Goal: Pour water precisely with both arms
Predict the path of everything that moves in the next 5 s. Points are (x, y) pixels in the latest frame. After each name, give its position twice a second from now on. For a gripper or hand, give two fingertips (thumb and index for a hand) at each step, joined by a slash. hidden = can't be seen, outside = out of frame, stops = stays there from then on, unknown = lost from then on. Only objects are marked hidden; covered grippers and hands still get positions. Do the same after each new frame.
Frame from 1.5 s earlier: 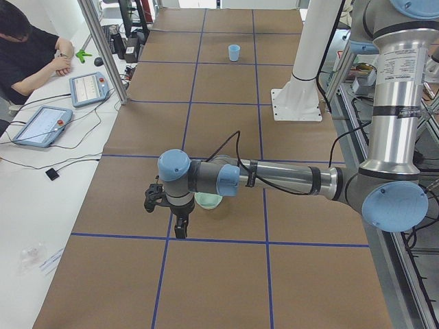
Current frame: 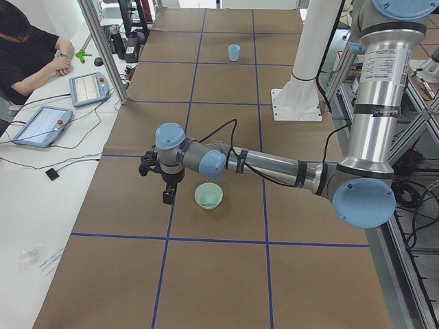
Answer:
pale green bowl: (209, 196) (209, 196) (209, 196) (208, 195) (208, 191) (208, 187) (198, 151) (192, 113) (200, 96) (205, 94) (207, 98)
hand on the left: (60, 64)/(58, 73) (60, 64)/(58, 73) (60, 64)/(58, 73) (60, 64)/(58, 73) (60, 64)/(58, 73) (60, 64)/(58, 73) (60, 64)/(58, 73) (54, 54)/(52, 60) (41, 32)/(38, 33) (35, 19)/(31, 17) (35, 11)/(30, 9)
hand on the right: (68, 58)/(71, 62) (68, 58)/(71, 62) (68, 58)/(71, 62) (68, 58)/(71, 62) (68, 58)/(71, 62) (68, 58)/(71, 62) (68, 57)/(72, 61) (70, 59)/(73, 63) (72, 63)/(75, 66) (73, 66)/(76, 69) (73, 66)/(76, 70)
robot's left gripper: (170, 203)/(178, 184) (186, 205)/(189, 186) (197, 214)/(200, 195) (203, 218)/(206, 199) (208, 211)/(209, 205) (211, 202)/(211, 202) (198, 164)/(198, 163) (197, 115)/(197, 115) (210, 101)/(210, 101) (213, 105)/(212, 105) (213, 106)/(212, 106)

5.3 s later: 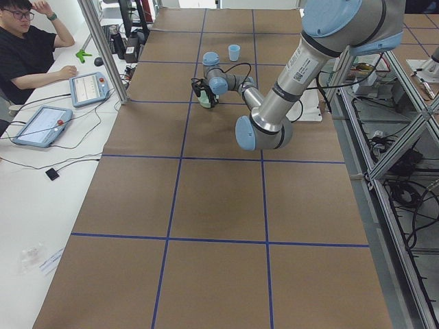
robot's left gripper: (212, 107)/(212, 106) (208, 103)/(202, 92) (198, 91)/(192, 79) (197, 91)/(192, 79) (199, 95)/(193, 83) (199, 102)/(195, 89) (203, 118)/(201, 104) (204, 124)/(203, 110) stops
robot's right gripper: (218, 5)/outside (213, 4)/outside (212, 4)/(213, 1) (219, 11)/(220, 5) (230, 23)/(232, 16) (237, 38)/(240, 30) (244, 46)/(247, 37) (245, 53)/(248, 45) (243, 57)/(246, 49) (239, 57)/(243, 49) (236, 57)/(240, 49)

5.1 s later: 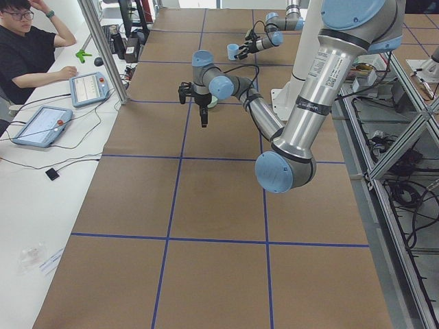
light blue cup: (233, 52) (233, 52) (233, 52) (233, 51) (232, 51) (227, 50) (223, 50) (219, 52) (216, 54) (214, 59) (217, 70)
hand on the left: (32, 7)/(27, 2) (31, 7)/(26, 2) (31, 6)/(26, 2) (31, 6)/(26, 2) (30, 7)/(26, 3) (31, 10)/(26, 5) (32, 13)/(25, 7) (32, 15)/(26, 10) (32, 18)/(26, 14) stops
robot's left gripper: (204, 127)/(203, 114) (204, 128)/(203, 115) (203, 128)/(202, 115) (203, 129)/(202, 116) (203, 129)/(202, 116) (203, 129)/(202, 116) (203, 129)/(202, 116) (203, 128)/(202, 115) (200, 128)/(200, 115) (192, 141)/(194, 127) (187, 154)/(191, 140)
robot's right gripper: (236, 58)/(239, 49) (234, 57)/(238, 49) (233, 56)/(237, 48) (232, 56)/(236, 47) (231, 58)/(234, 50) (225, 59)/(228, 52) (219, 54)/(221, 48) (214, 55)/(213, 47) (214, 63)/(210, 56) (221, 74)/(215, 67) (223, 79)/(216, 73)

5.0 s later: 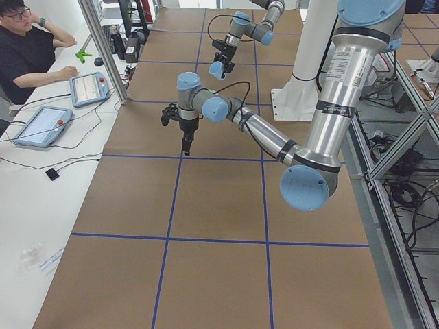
light blue cup: (217, 71) (216, 74) (215, 77) (215, 80) (214, 83) (213, 85) (214, 84) (215, 84) (214, 84) (210, 82) (201, 62)
robot's left gripper: (187, 154)/(191, 140) (185, 160)/(189, 146) (184, 162)/(188, 148) (183, 165)/(189, 150) stops
robot's right gripper: (223, 79)/(216, 73) (221, 81)/(215, 76) (223, 85)/(216, 79) (223, 88)/(216, 83) (224, 89)/(216, 83) (224, 89)/(216, 83) (224, 88)/(216, 82) (225, 87)/(217, 81) (224, 87)/(216, 81) (219, 87)/(211, 81) (204, 74)/(199, 68)

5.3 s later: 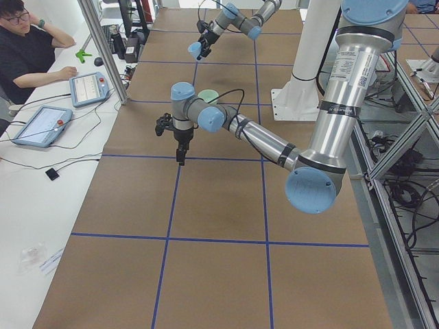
light blue cup: (195, 51) (199, 45) (202, 39) (207, 44) (212, 50) stops
robot's left gripper: (182, 165)/(187, 151) (182, 164)/(186, 149) (182, 163)/(186, 149) (183, 162)/(187, 148) (183, 162)/(187, 148) (183, 162)/(187, 147) (183, 161)/(187, 147) (183, 160)/(187, 146) (182, 151)/(185, 136) (193, 112)/(193, 98) (212, 100)/(209, 87)
robot's right gripper: (199, 62)/(196, 55) (195, 46)/(197, 40) (198, 42)/(202, 37) (206, 52)/(209, 47) (210, 56)/(214, 51) (211, 56)/(215, 49) (212, 55)/(216, 47) (217, 50)/(221, 43) (219, 40)/(222, 33) (212, 24)/(214, 15) (209, 12)/(209, 5)

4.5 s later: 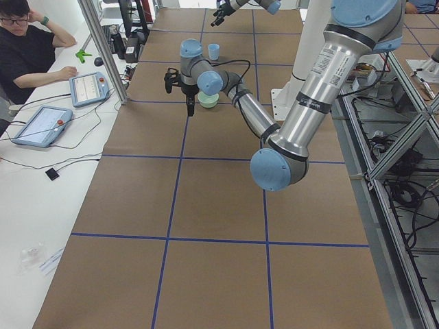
pale green bowl: (208, 99) (208, 99) (208, 99) (208, 99) (204, 97) (200, 95) (200, 102) (207, 132) (211, 159) (211, 177) (210, 183)
robot's left gripper: (192, 115)/(191, 100) (211, 100)/(209, 87) (213, 105)/(211, 92) (213, 109)/(211, 98) (212, 109)/(211, 103) (205, 102)/(205, 102) (201, 107)/(201, 107) (209, 142)/(209, 141) (211, 174)/(211, 174) (209, 197)/(209, 197) (205, 201)/(206, 197)
robot's right gripper: (212, 25)/(214, 16) (209, 13)/(209, 6) (211, 9)/(210, 3) stops

